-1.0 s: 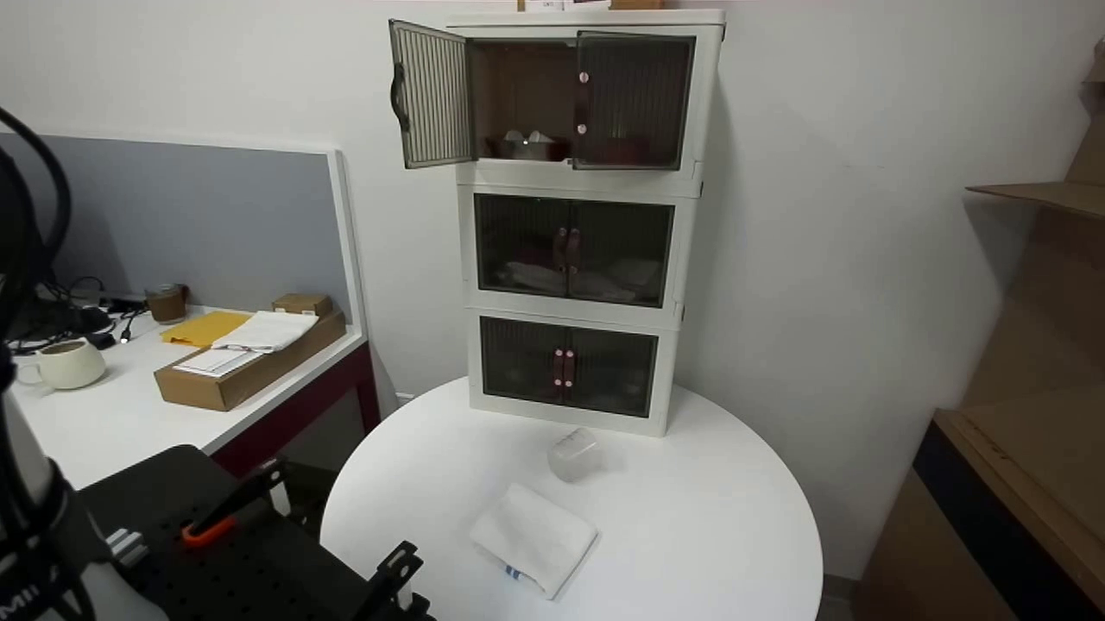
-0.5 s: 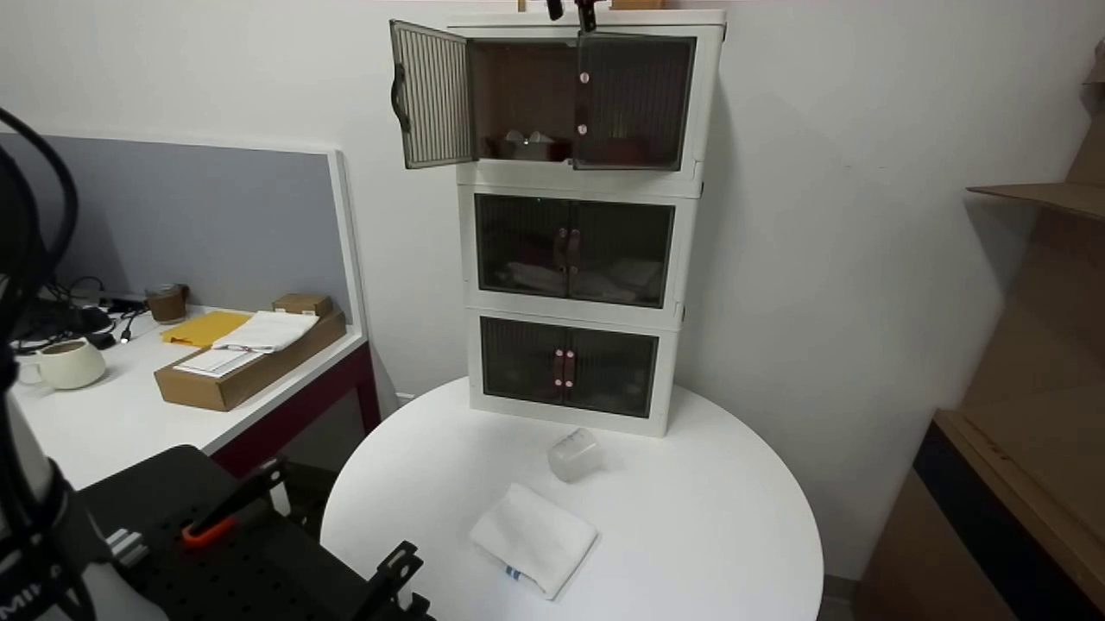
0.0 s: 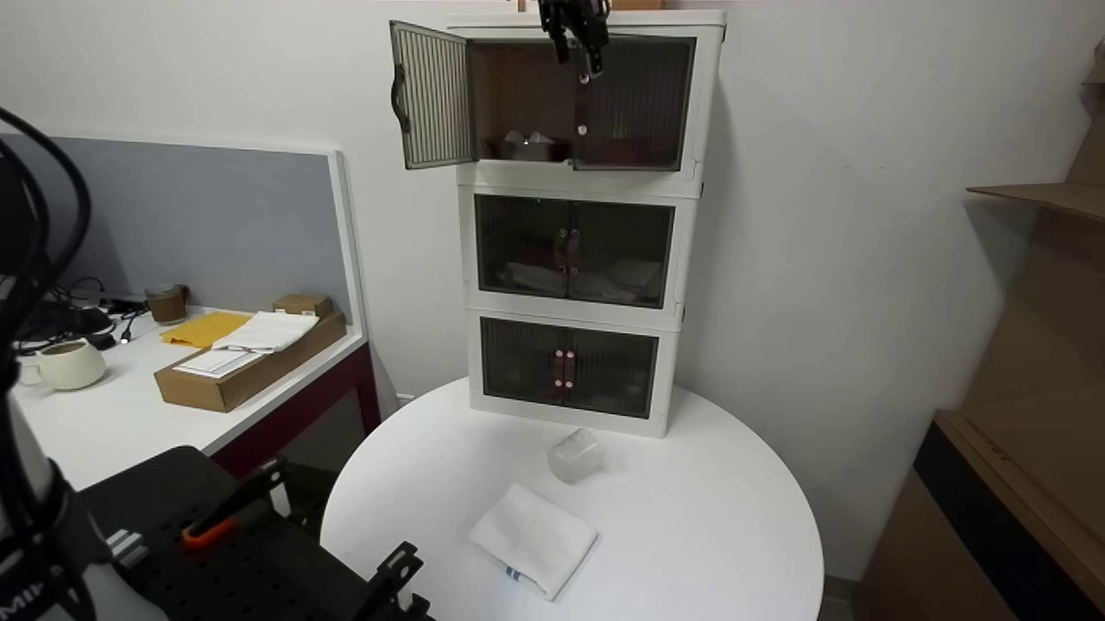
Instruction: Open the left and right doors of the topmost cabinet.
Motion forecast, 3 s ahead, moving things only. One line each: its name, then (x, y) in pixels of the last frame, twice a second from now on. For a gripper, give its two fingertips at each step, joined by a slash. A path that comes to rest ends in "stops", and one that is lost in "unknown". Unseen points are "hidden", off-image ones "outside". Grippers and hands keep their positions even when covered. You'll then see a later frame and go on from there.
dark translucent cabinet door: (632, 102) (647, 103) (680, 100) (696, 98) stops
gripper: (597, 73)/(567, 61) (659, 41)/(627, 37) (736, 32)/(699, 31) outside/(784, 0) outside (554, 92)/(507, 85) (644, 214)/(586, 221)

